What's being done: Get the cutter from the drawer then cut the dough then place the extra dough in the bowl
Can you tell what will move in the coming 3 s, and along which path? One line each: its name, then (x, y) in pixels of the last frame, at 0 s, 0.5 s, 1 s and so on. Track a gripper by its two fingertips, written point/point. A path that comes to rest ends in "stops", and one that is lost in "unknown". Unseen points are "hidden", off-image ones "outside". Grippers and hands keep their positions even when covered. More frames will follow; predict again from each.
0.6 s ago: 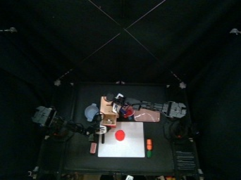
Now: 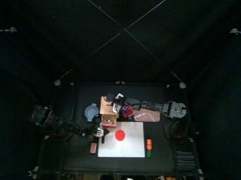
silver dough cutter: (110, 122) (110, 122) (110, 122) (110, 122) (119, 126) (128, 131) (133, 133)
left gripper: (109, 133)/(109, 131) (100, 132)/(101, 129) (96, 130)/(96, 126) (95, 130)/(96, 125) (95, 128)/(96, 124) (96, 127)/(96, 123) (96, 126)/(96, 122)
right gripper: (113, 105)/(111, 111) (114, 113)/(113, 118) (111, 119)/(110, 124) (110, 121)/(110, 123) (119, 124)/(118, 126) (128, 128)/(127, 130) (133, 130)/(133, 132)

